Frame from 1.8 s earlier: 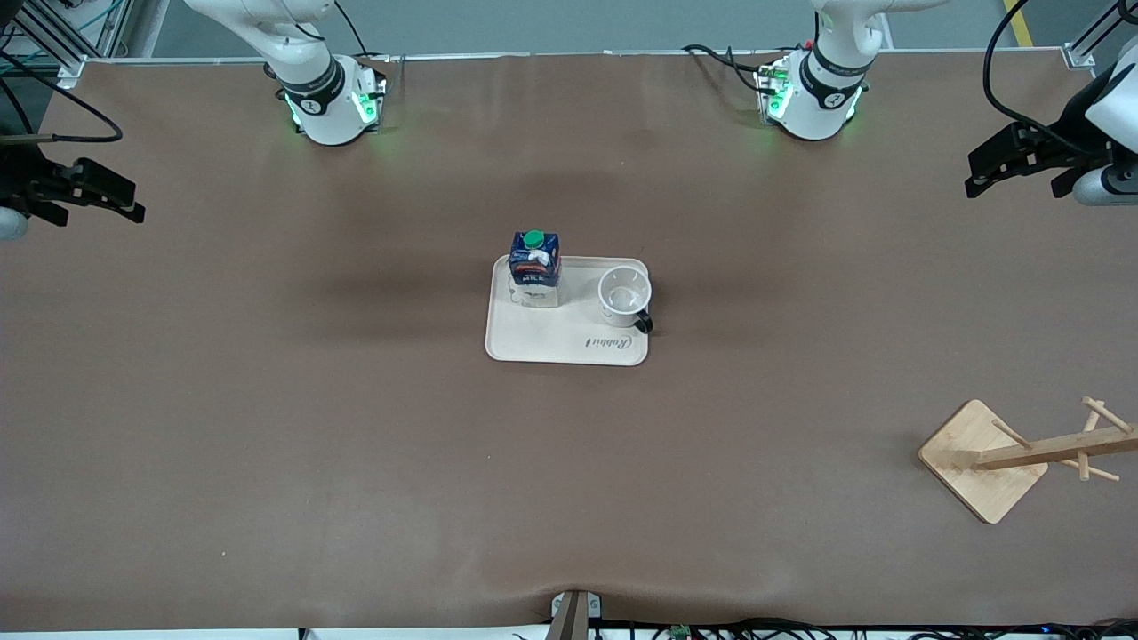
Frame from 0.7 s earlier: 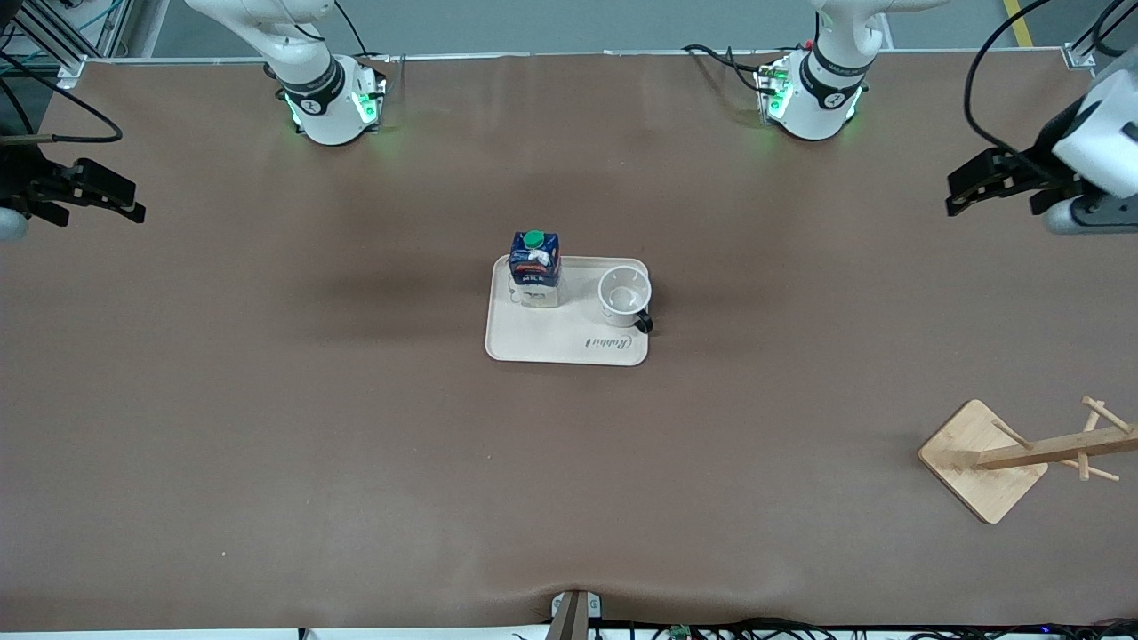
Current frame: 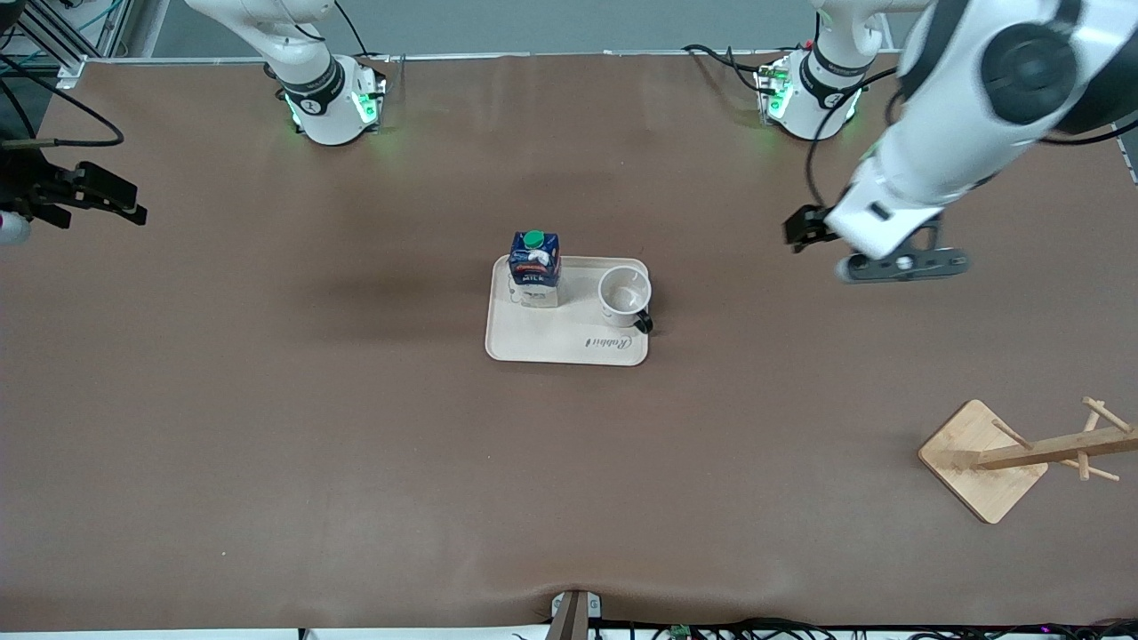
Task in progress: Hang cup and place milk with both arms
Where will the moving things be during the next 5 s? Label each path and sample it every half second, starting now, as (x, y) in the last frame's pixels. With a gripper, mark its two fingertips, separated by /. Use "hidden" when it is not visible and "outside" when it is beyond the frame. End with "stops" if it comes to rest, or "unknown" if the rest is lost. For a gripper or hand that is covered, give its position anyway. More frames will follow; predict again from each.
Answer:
white smiley mug: (624, 297) (624, 297) (624, 297) (624, 297) (629, 300) (702, 307) (813, 313) (910, 319) (959, 331) (998, 344) (1035, 355)
robot's left gripper: (797, 247)/(862, 243) (682, 263)/(736, 255) (626, 281)/(662, 268) (626, 282)/(642, 275) (648, 291)/(651, 290) (730, 298)/(734, 297) (852, 306)/(856, 306) (940, 317)/(944, 317) (1001, 329)/(1006, 329) (1035, 342)/(1040, 342) (1067, 357)/(1071, 357)
robot's right gripper: (73, 222)/(143, 219) (93, 238)/(159, 235) (130, 255)/(190, 250) (161, 268)/(225, 256) (254, 267)/(315, 271) (359, 261)/(411, 269) (456, 239)/(506, 254) (495, 244)/(544, 259) (498, 252)/(547, 264) (502, 255)/(552, 269) (513, 248)/(562, 261)

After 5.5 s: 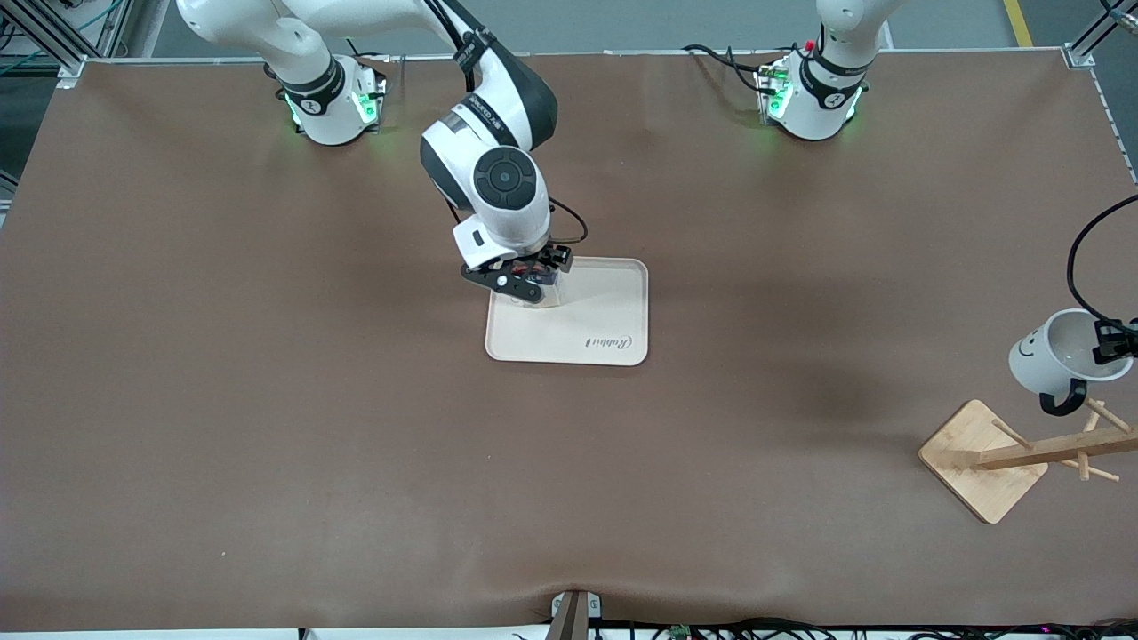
blue and white milk carton: (533, 268) (463, 268) (392, 268) (276, 292) (233, 296) (231, 289) (235, 275) stops
white smiley mug: (1063, 357) (1077, 364) (1090, 370) (1071, 421) (1074, 411) (1068, 411) stops
robot's left gripper: (1099, 357)/(1104, 357) (1110, 367)/(1115, 368) (1129, 370)/(1134, 371) (1117, 380)/(1136, 381) (1077, 367)/outside (1034, 322)/(1102, 308) (1004, 282)/(1078, 273) (964, 225)/(1046, 217) (956, 207)/(1033, 201) stops
robot's right gripper: (506, 250)/(552, 266) (496, 215)/(532, 234) (354, 255)/(389, 270) (207, 296)/(241, 303) (176, 289)/(211, 294) (184, 281)/(216, 288) (178, 276)/(224, 286) (172, 276)/(224, 288) (105, 286)/(167, 299) (62, 275)/(133, 283) (97, 216)/(166, 220)

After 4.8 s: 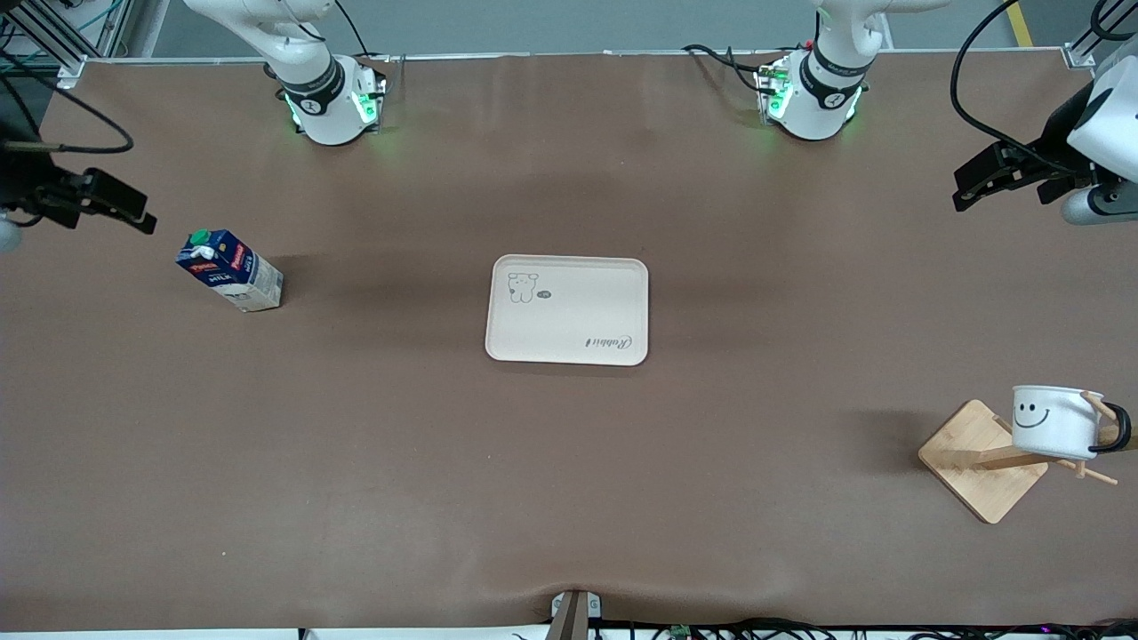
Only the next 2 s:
robot's left gripper: (959, 205)/(1036, 198) (989, 203)/(1067, 201) (976, 203)/(1054, 201) (958, 203)/(1036, 200) (963, 200)/(1041, 197)
robot's right gripper: (82, 222)/(152, 227) (109, 218)/(178, 219) (100, 222)/(171, 216) (91, 221)/(162, 216) (90, 219)/(160, 214)

